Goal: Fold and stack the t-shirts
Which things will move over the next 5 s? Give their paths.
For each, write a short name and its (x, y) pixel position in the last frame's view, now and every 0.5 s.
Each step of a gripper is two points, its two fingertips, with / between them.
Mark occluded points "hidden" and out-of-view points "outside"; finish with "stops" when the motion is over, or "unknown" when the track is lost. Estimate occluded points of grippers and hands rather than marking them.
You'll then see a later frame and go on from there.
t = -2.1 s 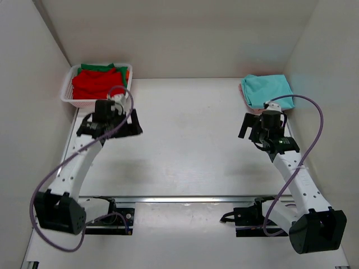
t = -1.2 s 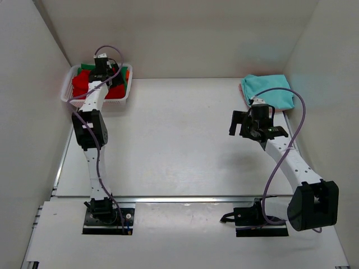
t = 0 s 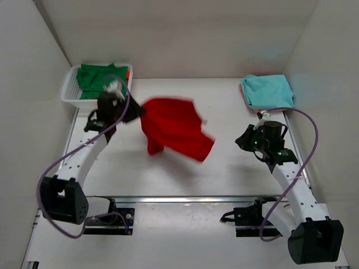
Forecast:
red t-shirt: (175, 127) (165, 155) (165, 155) (173, 155) (174, 155) (176, 144) (179, 131) (182, 142) (185, 142) stops
robot's left gripper: (137, 114)/(145, 110) (135, 155)/(145, 151) (127, 159)/(139, 153) (129, 155)/(141, 149) (148, 151)/(148, 151) (113, 97)/(113, 97) (85, 89)/(85, 89) (117, 100)/(118, 100) (120, 123)/(133, 120) (131, 164)/(141, 161) (138, 172)/(142, 171)
robot's right gripper: (236, 140)/(236, 140) (198, 154)/(207, 153) (190, 164)/(190, 164) (201, 154)/(201, 154) (202, 156)/(202, 156) (249, 104)/(249, 104) (269, 103)/(269, 103) (242, 101)/(242, 101) (243, 113)/(254, 115) (236, 156)/(245, 159) (232, 162)/(241, 165)

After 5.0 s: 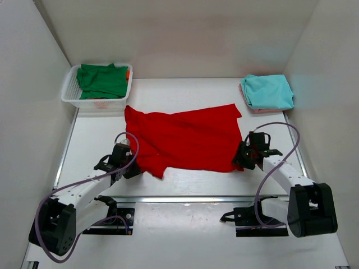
red t-shirt: (185, 140) (177, 129) (175, 132) (178, 141) (181, 143) (183, 143) (183, 140) (182, 137) stops
robot's left gripper: (141, 171)/(142, 171) (133, 109)/(133, 109) (89, 80)/(89, 80) (111, 63)/(111, 63) (142, 68)/(150, 65) (139, 119)/(148, 116) (144, 165)/(151, 163) (149, 151)/(156, 148) (138, 158)/(147, 156) (141, 184)/(149, 182) (148, 185)/(149, 184)
robot's right gripper: (233, 163)/(238, 164) (241, 132)/(241, 132) (291, 101)/(291, 101) (267, 84)/(267, 84) (230, 86)/(239, 88) (237, 119)/(248, 122) (228, 159)/(235, 161) (226, 143)/(234, 146) (234, 145)/(243, 147) (243, 157)/(253, 161) (245, 158)/(252, 161)

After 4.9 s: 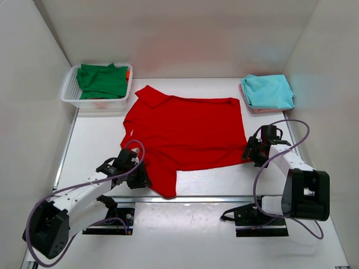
red t-shirt: (182, 137) (182, 138) (184, 138) (184, 134) (183, 130) stops
robot's left gripper: (145, 186)/(151, 184) (147, 178)/(147, 178) (140, 176)/(140, 176) (138, 162)/(138, 162) (139, 136)/(139, 136) (142, 121)/(142, 121) (140, 123)/(142, 122) (130, 130)/(136, 128) (135, 154)/(140, 153) (135, 146)/(138, 146) (140, 150)/(141, 149)
robot's right gripper: (243, 159)/(254, 163) (244, 163)/(244, 163) (245, 169)/(245, 169) (246, 168)/(246, 168) (244, 151)/(244, 151) (241, 143)/(241, 143) (241, 134)/(241, 134) (235, 136)/(252, 142) (226, 150)/(243, 154) (229, 145)/(246, 150) (222, 146)/(238, 151)

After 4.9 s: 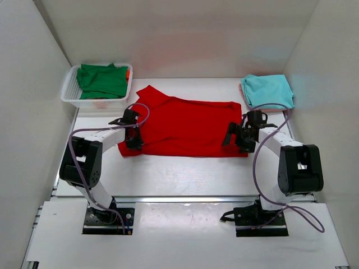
red t-shirt: (182, 127) (176, 137) (179, 141) stops
robot's left gripper: (140, 149)/(141, 149) (135, 167)/(137, 167) (127, 165)/(128, 165) (130, 131)/(138, 128) (122, 110)/(130, 107) (125, 113)/(134, 109) (131, 109)/(140, 107) (136, 114)/(144, 112) (137, 115)/(143, 114) (137, 112)/(142, 111) (138, 120)/(143, 119)
robot's right gripper: (222, 145)/(238, 150) (234, 159)/(234, 159) (240, 155)/(240, 155) (237, 127)/(241, 128) (233, 119)/(239, 120) (232, 117)/(237, 118) (230, 117)/(235, 118) (233, 117)/(237, 118) (232, 118)/(237, 120) (232, 119)/(236, 121) (231, 121)/(236, 123)

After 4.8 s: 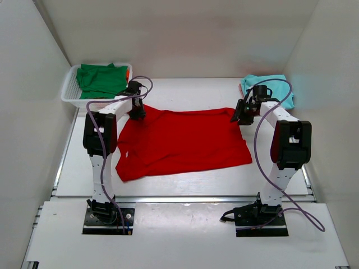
robot's left gripper: (137, 119)/(143, 118) (138, 120)/(143, 119) (141, 119)/(141, 119) (142, 117)/(142, 117) (142, 115)/(142, 115) (141, 115)/(142, 115) (136, 122)/(144, 120) (139, 120)/(142, 119) (138, 120)/(144, 119) (142, 119)/(142, 119) (142, 114)/(142, 114)
robot's right gripper: (231, 121)/(236, 123) (231, 122)/(236, 124) (231, 118)/(237, 120) (227, 114)/(231, 117) (227, 112)/(230, 114) (228, 110)/(228, 110) stops

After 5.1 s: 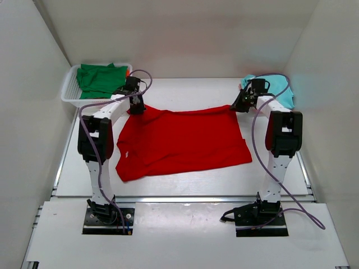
red t-shirt: (180, 142) (181, 143) (181, 148) (181, 151) (181, 151) (181, 151) (182, 148) (186, 140) (179, 138) stops
robot's left gripper: (142, 113)/(142, 113) (139, 108)/(139, 108) (137, 130)/(137, 130) (136, 144)/(136, 144) (139, 150)/(139, 150) (139, 145)/(142, 144) (147, 147)/(148, 146) (168, 110)/(168, 110) (175, 105)/(175, 105) (173, 92)/(173, 92) (151, 164)/(158, 164)
robot's right gripper: (230, 108)/(230, 108) (237, 106)/(237, 106) (237, 121)/(237, 121) (242, 133)/(242, 133) (243, 140)/(243, 140) (241, 127)/(245, 129) (226, 132)/(229, 132) (207, 169)/(208, 169) (182, 172)/(184, 173) (193, 177)/(195, 177) (205, 178)/(210, 178)

